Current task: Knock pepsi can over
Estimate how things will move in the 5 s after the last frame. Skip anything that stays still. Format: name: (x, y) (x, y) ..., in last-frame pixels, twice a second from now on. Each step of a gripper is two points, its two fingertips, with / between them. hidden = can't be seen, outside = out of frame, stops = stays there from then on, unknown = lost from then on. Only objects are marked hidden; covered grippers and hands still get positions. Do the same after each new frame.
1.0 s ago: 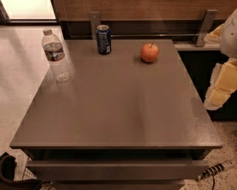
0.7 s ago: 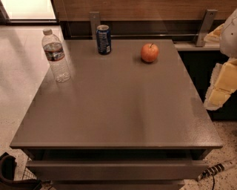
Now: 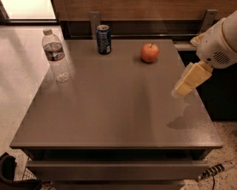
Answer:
robot gripper: (177, 95)/(173, 90) (164, 86)/(164, 80) (153, 72)/(156, 65) (152, 57)/(155, 50) (149, 55)/(152, 47) (130, 48)/(136, 40) (115, 45)/(121, 38) (103, 45)/(110, 37) (95, 46)/(102, 37) stops

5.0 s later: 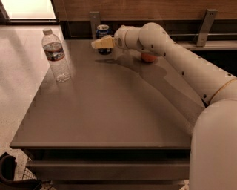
blue pepsi can: (104, 40) (103, 40) (102, 40) (101, 40) (101, 40) (105, 35) (108, 29) (111, 36) (110, 45) (108, 49) (106, 52)
robot gripper: (93, 45)/(101, 36) (91, 44)/(98, 35) (91, 42)/(97, 35) (93, 40)/(96, 36) (93, 40)/(96, 36) (96, 36)/(99, 31) (99, 32)/(101, 27) (101, 39)/(104, 34) (101, 48)/(104, 43) (99, 53)/(102, 47) (97, 57)/(101, 50)

